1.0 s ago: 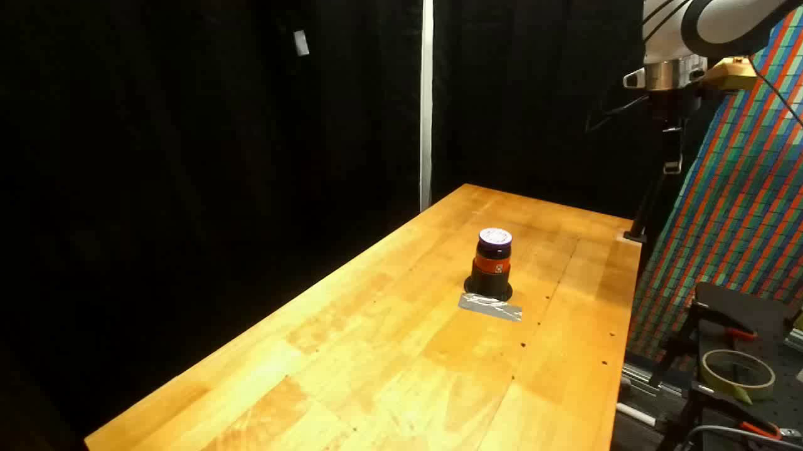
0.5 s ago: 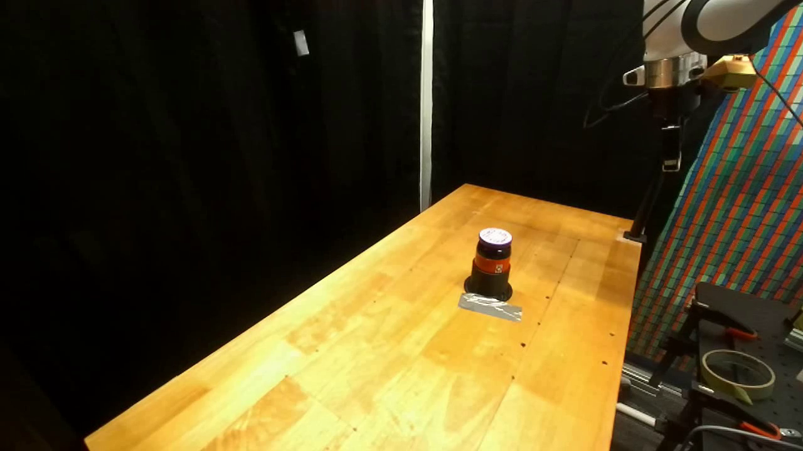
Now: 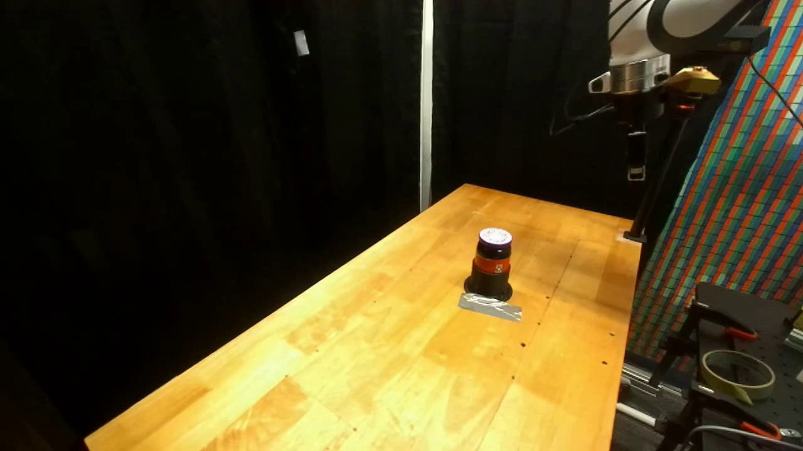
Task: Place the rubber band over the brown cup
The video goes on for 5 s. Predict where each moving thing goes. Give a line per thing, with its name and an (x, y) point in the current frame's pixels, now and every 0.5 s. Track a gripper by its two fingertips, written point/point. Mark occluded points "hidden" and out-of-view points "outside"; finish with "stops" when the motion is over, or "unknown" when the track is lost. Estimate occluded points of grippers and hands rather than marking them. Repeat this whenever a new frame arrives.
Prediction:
thin rubber band: (636, 175) (588, 185) (540, 195) (508, 210) (490, 226) (484, 232) (492, 237) (501, 239) (500, 244) (497, 251) (497, 252)
gripper: (638, 168)/(638, 183) (572, 188)/(572, 200) (534, 193)/(533, 204) (512, 203)/(508, 214) (493, 226)/(488, 238) (485, 231)/(480, 244) (504, 238)/(500, 251) (510, 238)/(505, 251) (512, 238)/(508, 252) (505, 254)/(501, 270) (505, 250)/(499, 267)

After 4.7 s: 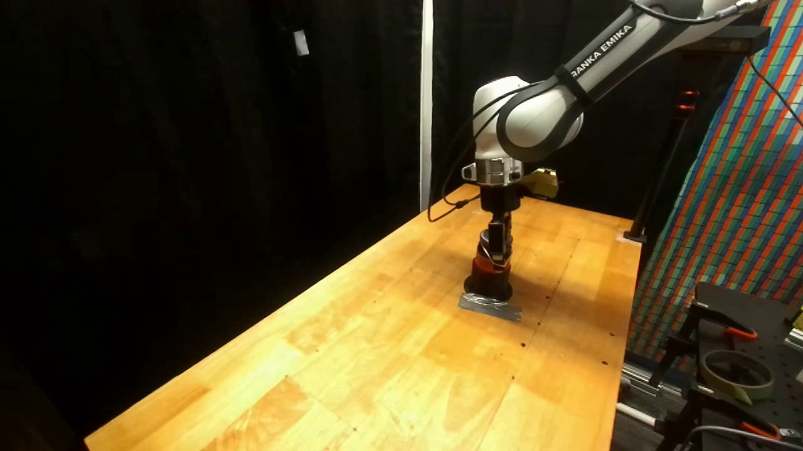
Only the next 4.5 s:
gripper: (505, 252)/(500, 269) (509, 246)/(503, 264) (522, 247)/(519, 257) (517, 255)/(516, 256) (511, 256)/(510, 258) (506, 251)/(505, 253) (523, 239)/(523, 242) (527, 229)/(530, 242) (540, 225)/(550, 240) (546, 238)/(558, 255)

